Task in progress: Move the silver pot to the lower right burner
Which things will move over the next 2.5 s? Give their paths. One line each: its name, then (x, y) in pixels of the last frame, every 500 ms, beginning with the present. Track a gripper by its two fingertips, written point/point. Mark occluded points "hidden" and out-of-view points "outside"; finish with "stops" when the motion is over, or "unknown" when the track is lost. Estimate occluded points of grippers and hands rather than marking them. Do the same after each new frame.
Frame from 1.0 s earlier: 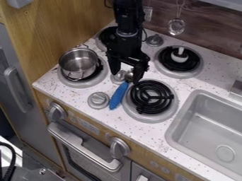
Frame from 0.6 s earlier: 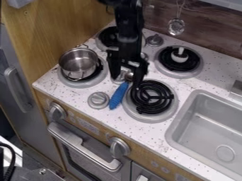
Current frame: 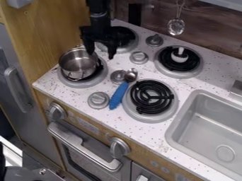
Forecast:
silver pot: (78, 63) (79, 63) (80, 64) (104, 64) (134, 87) (149, 94)
black robot gripper: (90, 54)/(111, 59) (89, 69)/(106, 75) (93, 70)/(99, 73) (119, 72)/(122, 74) (149, 98)/(153, 101) (163, 108)/(167, 112)

